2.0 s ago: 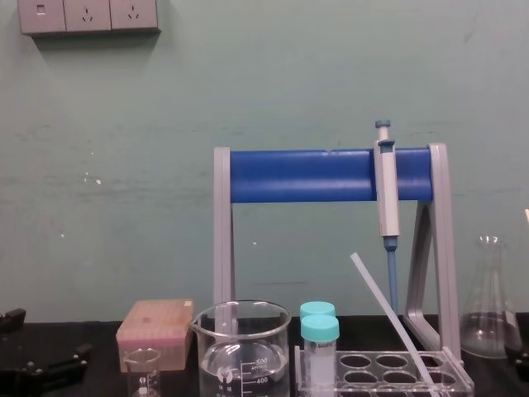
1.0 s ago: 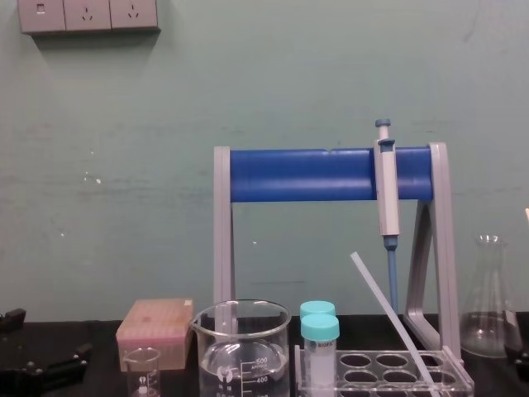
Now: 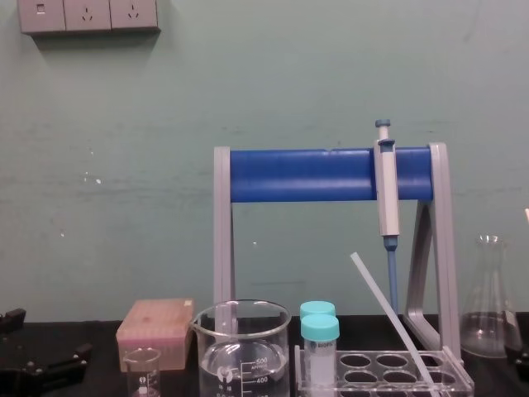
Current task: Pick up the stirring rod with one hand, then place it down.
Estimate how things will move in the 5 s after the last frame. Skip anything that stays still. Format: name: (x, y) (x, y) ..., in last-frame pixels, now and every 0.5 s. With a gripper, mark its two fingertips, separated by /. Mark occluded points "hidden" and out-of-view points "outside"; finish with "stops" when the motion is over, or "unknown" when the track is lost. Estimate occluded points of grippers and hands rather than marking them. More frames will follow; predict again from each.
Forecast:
right black gripper: (509, 354)/(527, 321) (509, 354)/(527, 321) (483, 330)/(515, 297) (458, 305)/(501, 274) (416, 297)/(462, 265) (390, 304)/(431, 272) (365, 311)/(400, 279) (344, 316)/(375, 285) (346, 313)/(372, 287) (350, 309)/(369, 289) (359, 302)/(365, 295)

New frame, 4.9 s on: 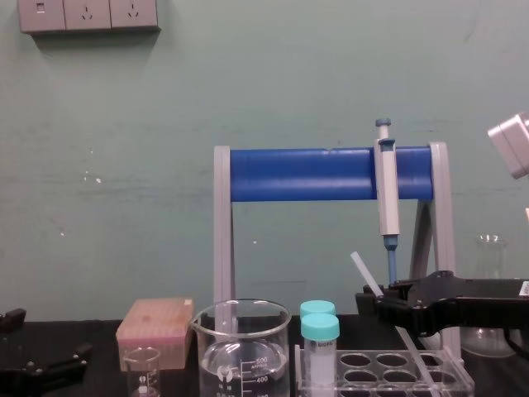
white translucent stirring rod: (402, 334) (401, 332) (411, 251) (422, 170) (440, 218) stops
right black gripper: (359, 303)/(365, 295) (361, 300)/(366, 294) (380, 210)/(386, 204) (398, 121)/(405, 114) (416, 166)/(422, 160) stops

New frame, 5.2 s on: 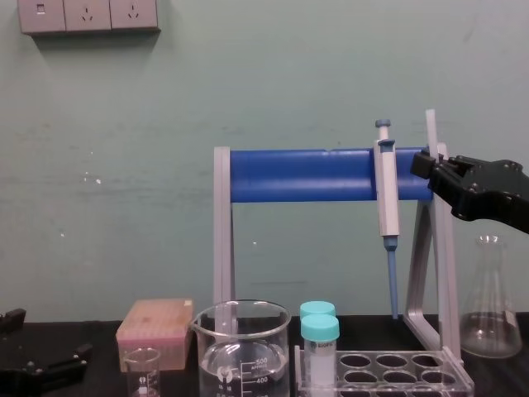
white translucent stirring rod: (437, 216) (437, 216) (437, 216) (437, 216) (437, 218) (436, 225) (435, 252) (430, 270) (426, 293) (427, 311) (429, 317)
right black gripper: (413, 165)/(420, 159) (413, 165)/(420, 159) (413, 165)/(420, 159) (413, 165)/(420, 159) (413, 167)/(419, 161) (412, 174)/(419, 168) (410, 203)/(417, 197) (402, 220)/(409, 214) (397, 243)/(404, 238) (398, 263)/(405, 258) (400, 268)/(406, 263)

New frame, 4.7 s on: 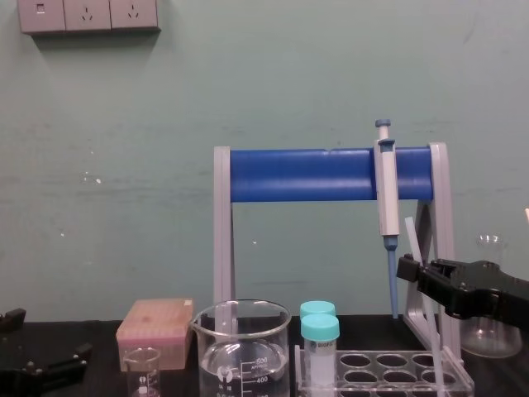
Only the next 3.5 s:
white translucent stirring rod: (429, 317) (429, 317) (416, 325) (405, 333) stops
right black gripper: (400, 269)/(407, 263) (399, 268)/(406, 263) (386, 271)/(409, 257) (383, 275)/(415, 255) (404, 228)/(445, 210) (473, 244)/(501, 226) (512, 305)/(527, 281) (512, 322)/(527, 295)

